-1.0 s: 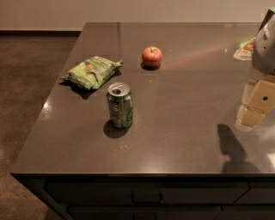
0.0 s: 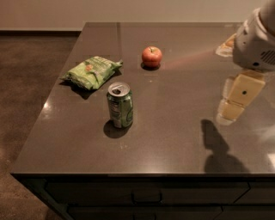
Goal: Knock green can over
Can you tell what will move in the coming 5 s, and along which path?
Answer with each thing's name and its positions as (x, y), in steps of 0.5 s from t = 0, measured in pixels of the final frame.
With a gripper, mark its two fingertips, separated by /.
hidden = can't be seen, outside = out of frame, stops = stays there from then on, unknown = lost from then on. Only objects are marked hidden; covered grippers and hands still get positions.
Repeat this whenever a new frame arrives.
green soda can: (120, 105) (120, 105) (120, 105) (120, 105) (120, 105) (120, 105) (120, 105) (120, 105) (120, 105) (123, 104) (136, 98)
robot gripper: (222, 121)/(217, 52) (203, 124)/(199, 56) (183, 130)/(180, 63) (164, 130)/(164, 64) (147, 128)/(150, 65) (136, 128)/(140, 66) (125, 128)/(131, 68) (120, 125)/(126, 73) (116, 115)/(119, 84) (120, 112)/(123, 83) (134, 105)/(136, 76)

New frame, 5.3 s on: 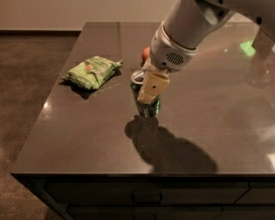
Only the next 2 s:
green soda can: (145, 94) (160, 93) (168, 93) (170, 94) (169, 96)
robot gripper: (143, 101)/(144, 72) (157, 100)/(157, 72) (165, 100)/(165, 72) (167, 101)/(167, 73) (166, 104)/(166, 76)

